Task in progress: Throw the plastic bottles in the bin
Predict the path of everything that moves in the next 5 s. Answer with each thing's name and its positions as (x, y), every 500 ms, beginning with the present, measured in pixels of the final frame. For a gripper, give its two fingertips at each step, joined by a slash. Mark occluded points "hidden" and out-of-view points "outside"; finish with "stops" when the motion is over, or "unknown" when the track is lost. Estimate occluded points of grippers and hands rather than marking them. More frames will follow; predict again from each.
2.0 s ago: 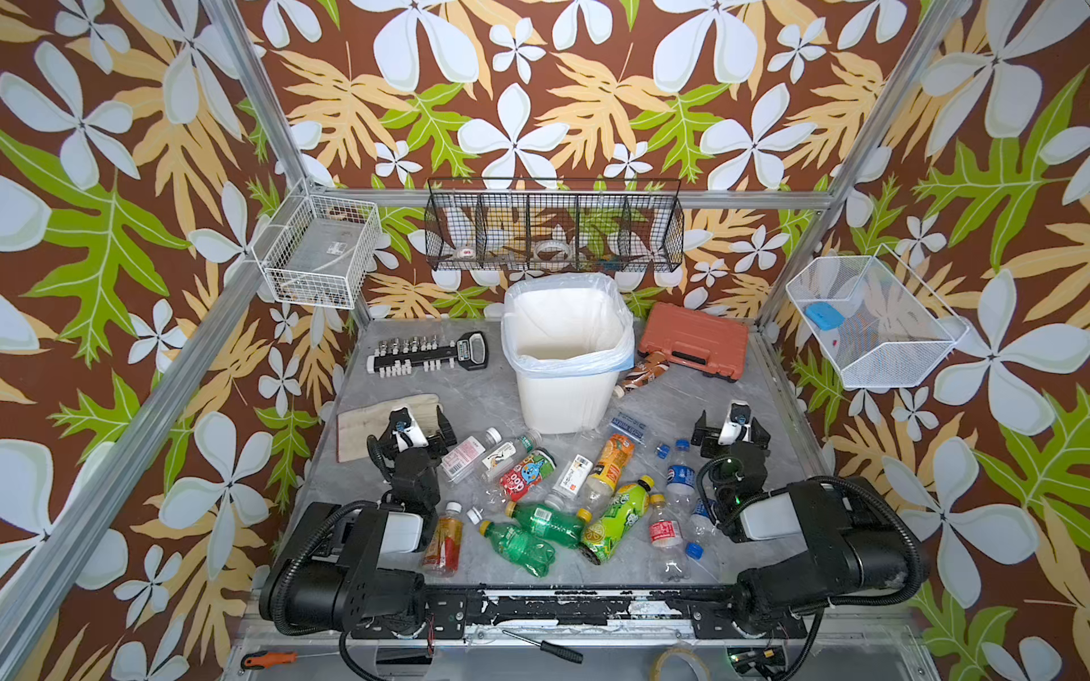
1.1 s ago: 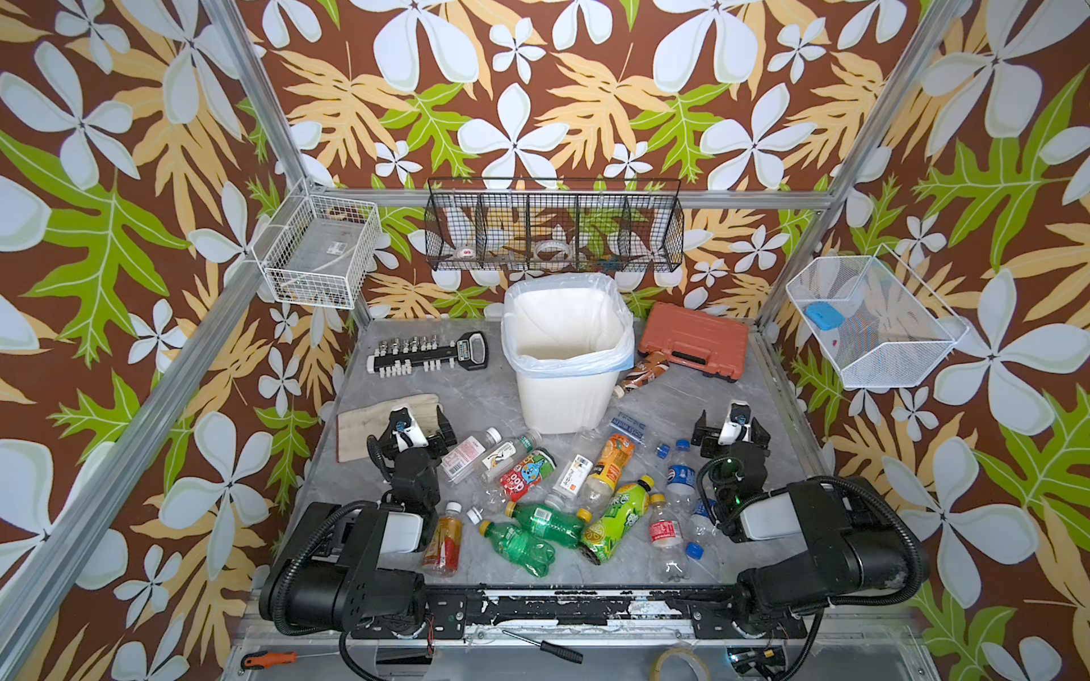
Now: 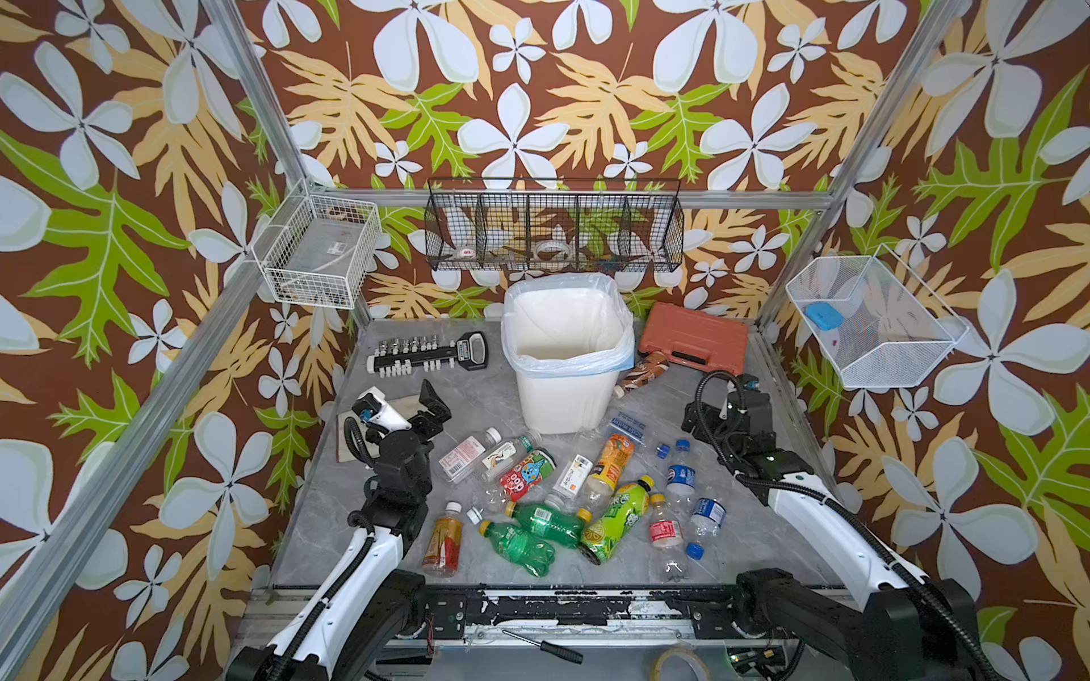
water bottle with blue label: (681, 477) (681, 477) (682, 475) (685, 470) hidden (598, 284) (591, 295) hidden hidden hidden hidden
left gripper: (368, 407)/(426, 380) (371, 409)/(431, 383) (371, 411)/(431, 385) (371, 412)/(431, 386) (371, 415)/(430, 390) (370, 423)/(429, 400) (376, 424)/(433, 404) (388, 421)/(443, 405) (425, 442)/(471, 443) (440, 443)/(480, 457) (448, 441)/(484, 464)
right gripper: (686, 415)/(739, 417) (669, 465)/(715, 466) (667, 470)/(705, 472) (676, 451)/(711, 452) (667, 377)/(703, 377) (594, 295)/(628, 292) (588, 296)/(628, 295) (615, 303)/(664, 307) (629, 318)/(680, 326) (635, 324)/(685, 332) (639, 327)/(688, 335)

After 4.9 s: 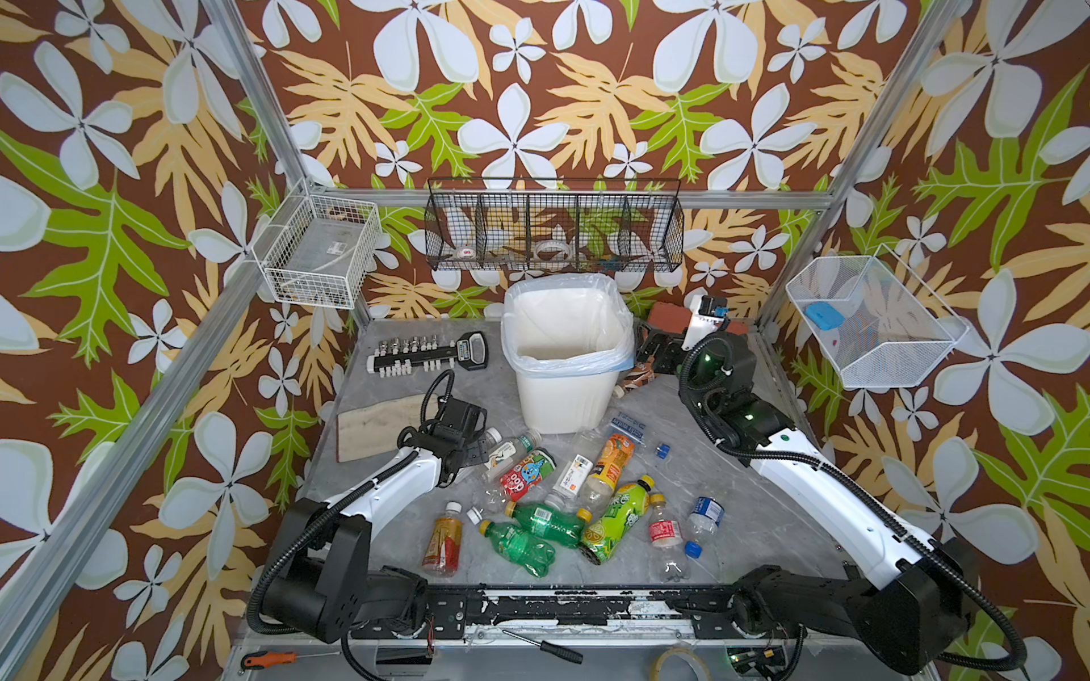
clear bottle with pink label: (468, 455) (468, 455) (468, 455) (466, 452) (464, 448) (458, 422) (452, 373) (510, 302) (540, 288) (536, 328) hidden
left gripper: (448, 441)/(484, 463) (450, 443)/(485, 465) (451, 444)/(487, 463) (450, 446)/(485, 458) (448, 443)/(482, 453) (441, 421)/(477, 424) (434, 378)/(473, 371) (491, 305)/(527, 300) (521, 284)/(556, 280) (512, 287)/(559, 285) (480, 308)/(533, 302)
right gripper: (639, 327)/(688, 335) (639, 327)/(688, 335) (637, 327)/(686, 335) (637, 327)/(686, 335) (637, 328)/(686, 336) (637, 329)/(686, 337) (647, 337)/(696, 346) (657, 341)/(706, 352) stops

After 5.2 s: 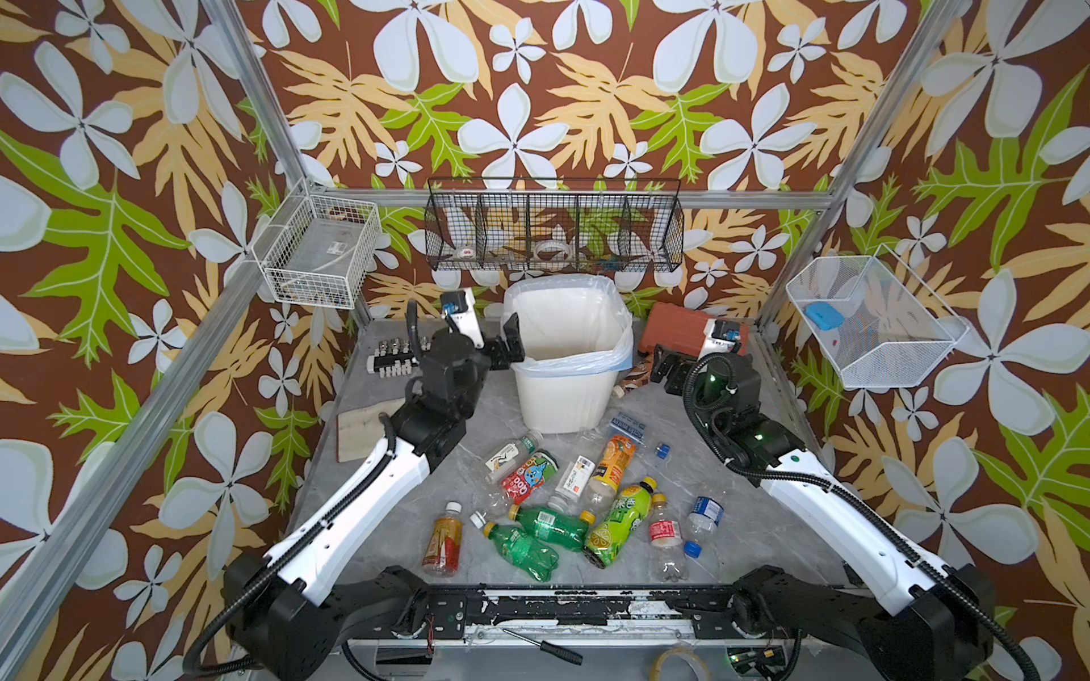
water bottle with blue label: (705, 519) (705, 519) (705, 519) (705, 519) (702, 515) (701, 484) (699, 376) (609, 275) (580, 286) hidden hidden
left gripper: (462, 323)/(514, 313) (449, 362)/(501, 350) (439, 395)/(490, 380) (435, 406)/(486, 390) (431, 407)/(482, 391) (422, 410)/(471, 391) (413, 415)/(460, 398) (405, 423)/(452, 406) (404, 426)/(450, 409) (404, 424)/(451, 409) (407, 432)/(457, 422)
right gripper: (656, 346)/(705, 356) (664, 394)/(712, 400) (672, 446)/(719, 447) (680, 489)/(725, 492) (682, 505)/(722, 513) (685, 479)/(720, 488) (682, 371)/(718, 376) (593, 272)/(629, 273) (564, 281)/(600, 280) (572, 290)/(615, 289) (593, 295)/(643, 296)

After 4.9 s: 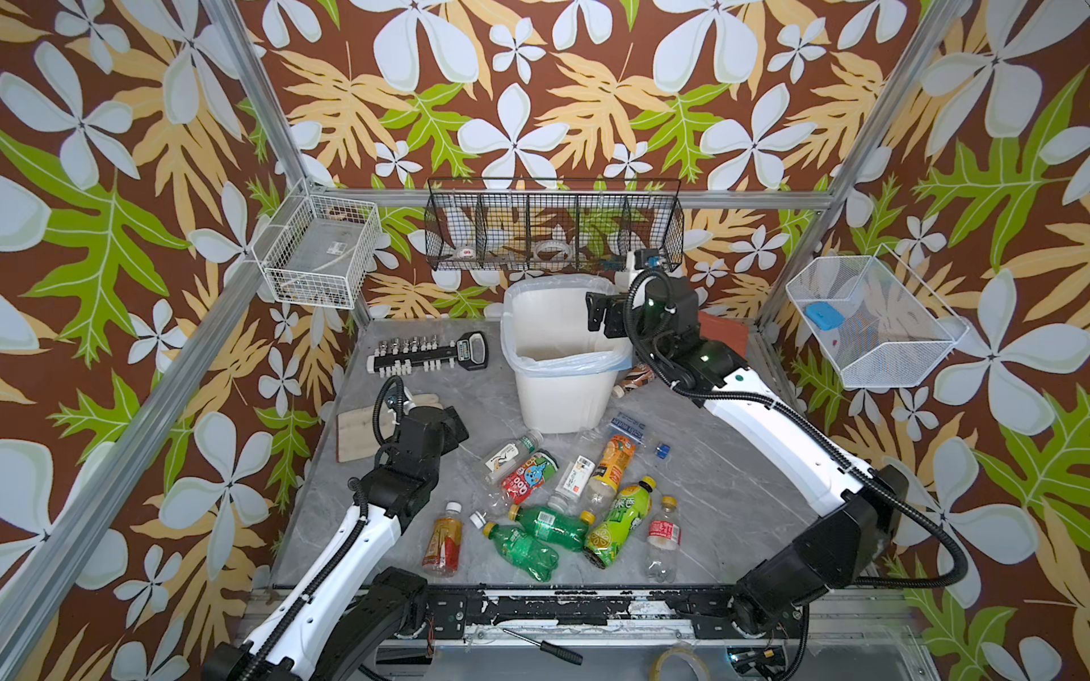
amber and red tea bottle: (445, 541) (445, 541) (445, 541) (445, 541) (445, 541) (446, 541) (447, 534) (449, 503) (451, 472) (502, 344) (548, 294)
left gripper: (404, 422)/(453, 409) (422, 472)/(471, 474) (424, 514)/(475, 520) (423, 532)/(472, 539) (423, 536)/(471, 543) (426, 536)/(468, 541) (428, 529)/(465, 531) (429, 500)/(468, 499) (431, 472)/(470, 466) (482, 338)/(520, 333) (528, 284)/(564, 283)
right gripper: (588, 295)/(639, 295) (613, 297)/(663, 303) (622, 301)/(673, 307) (627, 303)/(677, 311) (634, 305)/(684, 314) (641, 308)/(691, 317) (646, 308)/(695, 318) (649, 307)/(699, 318) (652, 306)/(702, 318) (662, 311)/(712, 324) (674, 321)/(723, 335)

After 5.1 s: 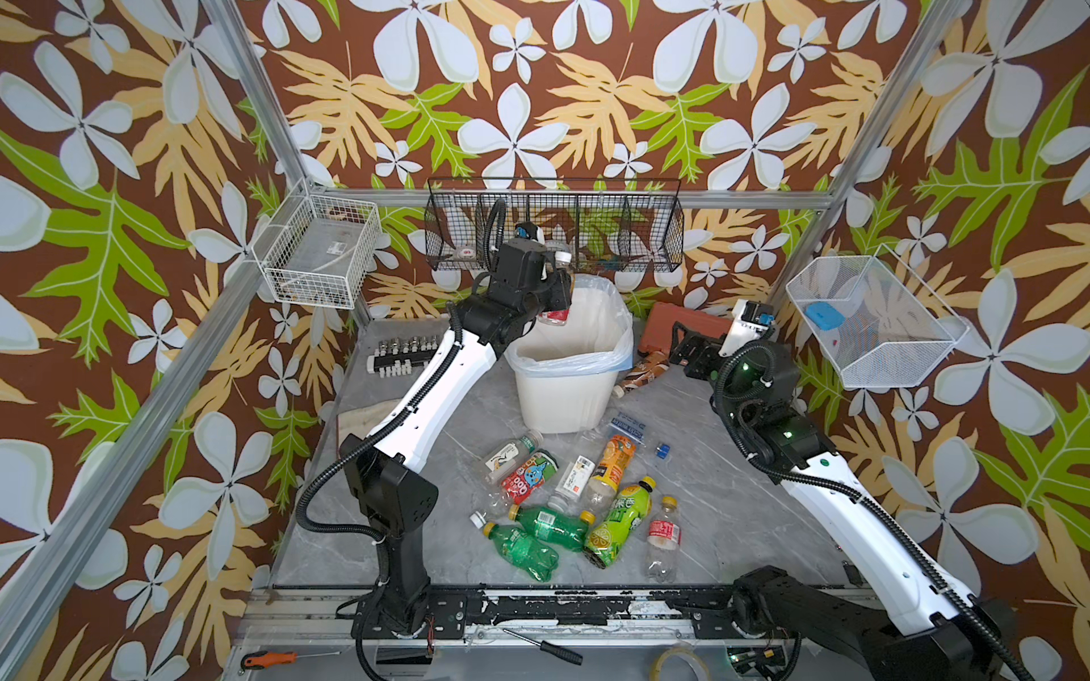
amber and red tea bottle: (557, 288) (548, 337) (539, 351) stops
clear bottle with red label and yellow cap: (663, 538) (663, 538) (663, 538) (663, 538) (663, 538) (663, 538) (663, 536) (664, 506) (669, 396) (614, 300) (594, 315)
left gripper: (536, 278)/(572, 278) (521, 286)/(572, 284) (484, 361)/(531, 357) (463, 401)/(509, 393) (462, 402)/(509, 393) (462, 403)/(508, 395) (460, 405)/(506, 398) (458, 407)/(505, 399) (451, 413)/(499, 404) (441, 418)/(489, 409) (441, 420)/(489, 411)
right gripper: (676, 323)/(726, 337) (674, 330)/(724, 344) (668, 344)/(717, 353) (661, 380)/(709, 387) (657, 446)/(703, 448) (644, 519)/(688, 524) (644, 530)/(683, 535) (647, 504)/(683, 509) (652, 399)/(688, 402) (600, 301)/(635, 303) (587, 283)/(630, 284)

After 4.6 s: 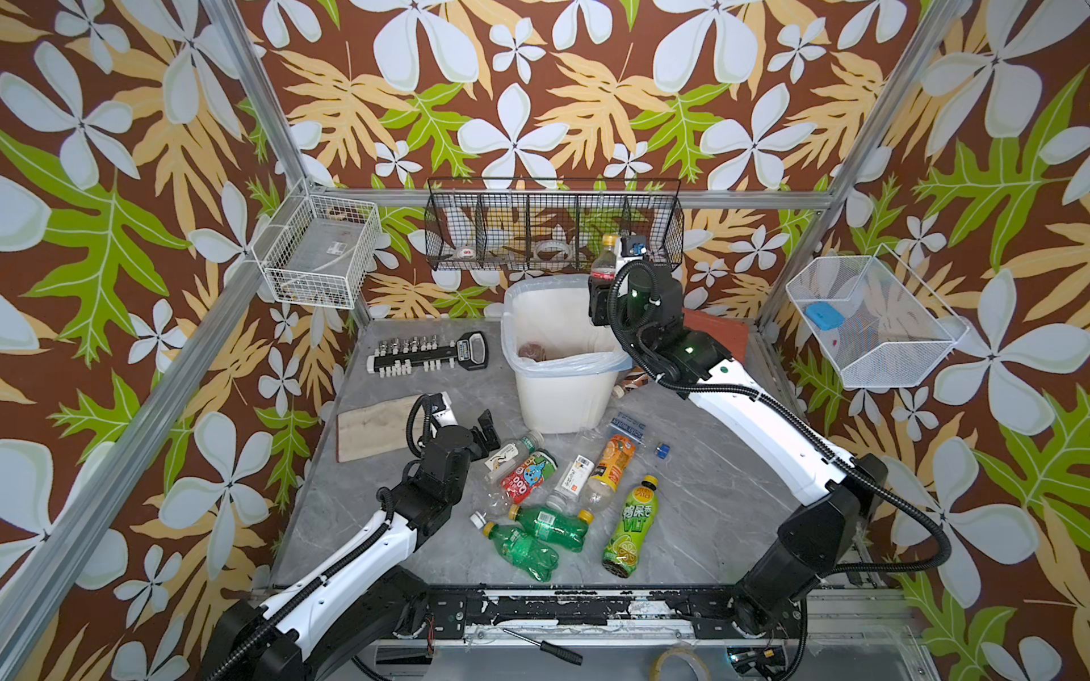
clear bottle with red label and yellow cap: (603, 281) (591, 323) (584, 349) hidden hidden hidden hidden hidden hidden hidden hidden
clear bottle with green neck band: (511, 455) (511, 455) (511, 455) (511, 455) (511, 455) (511, 455) (507, 455) (500, 456) (491, 446) (482, 418) (486, 362)
left gripper: (439, 419)/(487, 410) (441, 420)/(489, 411) (447, 421)/(495, 413) (463, 428)/(508, 430) (481, 440)/(519, 455) (487, 444)/(523, 464) (486, 447)/(521, 465) (483, 447)/(516, 462) (475, 440)/(508, 452) (463, 416)/(497, 417) (467, 361)/(502, 354)
right gripper: (589, 281)/(625, 283) (586, 283)/(631, 285) (609, 307)/(660, 311) (647, 340)/(697, 347) stops

